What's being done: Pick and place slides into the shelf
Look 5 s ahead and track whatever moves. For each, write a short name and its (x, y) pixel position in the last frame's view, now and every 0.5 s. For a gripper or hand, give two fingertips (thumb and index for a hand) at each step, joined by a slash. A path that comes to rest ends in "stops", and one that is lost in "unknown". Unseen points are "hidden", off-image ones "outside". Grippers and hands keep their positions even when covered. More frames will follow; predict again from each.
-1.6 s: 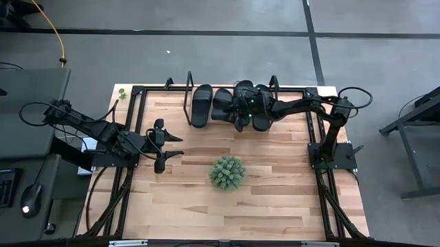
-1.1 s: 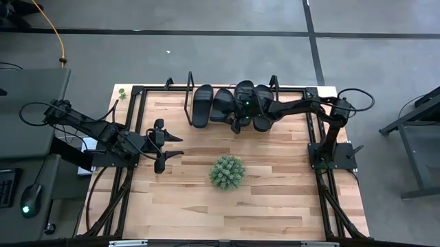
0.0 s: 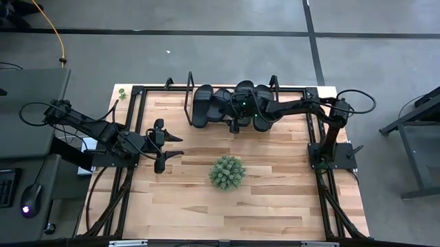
robot's right gripper: (218, 121)/(218, 111) (222, 119)/(221, 109) (226, 121)/(226, 111) (225, 135)/(223, 125) (221, 128)/(221, 118) (222, 121)/(223, 112) (223, 116)/(225, 107) (223, 116)/(225, 107) (220, 119)/(220, 110) (208, 122)/(209, 112) (201, 122)/(202, 113)

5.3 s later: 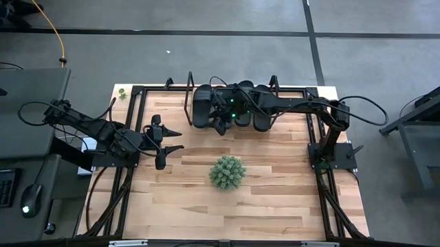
robot's left gripper: (182, 135)/(184, 145) (184, 138)/(185, 148) (185, 146)/(184, 156) (183, 143)/(181, 154) (172, 147)/(170, 158) (167, 145)/(165, 157) (167, 145)/(165, 157) (167, 146)/(165, 157) (167, 146)/(165, 157) (166, 142)/(165, 153) (163, 131)/(165, 141)
robot's right gripper: (204, 125)/(207, 117) (205, 138)/(205, 130) (206, 156)/(204, 147) (217, 161)/(215, 149) (228, 163)/(226, 150) (238, 168)/(236, 153) (253, 176)/(250, 160) (270, 172)/(267, 156) (289, 164)/(282, 147) (307, 141)/(301, 127) (297, 141)/(294, 127)

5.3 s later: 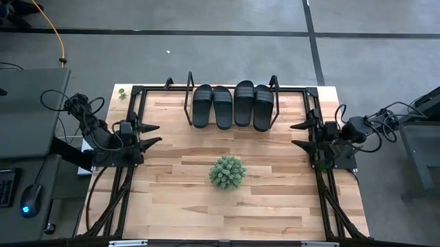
robot's left gripper: (160, 128)/(162, 138) (160, 132)/(160, 142) (169, 138)/(169, 147) (172, 130)/(173, 140) (172, 124)/(173, 133) (172, 124)/(173, 133) (172, 124)/(173, 133) (172, 125)/(174, 134) (175, 129)/(176, 137) stops
robot's right gripper: (292, 142)/(290, 129) (288, 136)/(288, 123) (287, 130)/(288, 118) (287, 129)/(287, 117) (285, 127)/(286, 116) (284, 134)/(284, 121) (283, 129)/(284, 117) (279, 131)/(280, 119) (278, 130)/(279, 119) (274, 131)/(276, 121) (271, 135)/(273, 125)

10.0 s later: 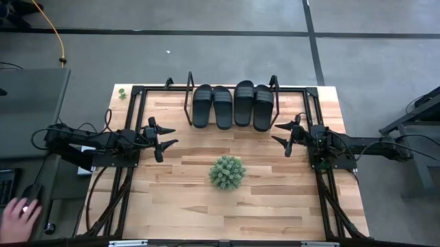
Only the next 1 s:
human hand: (4, 212)/(15, 199) (14, 204)/(25, 191) (14, 204)/(25, 191)

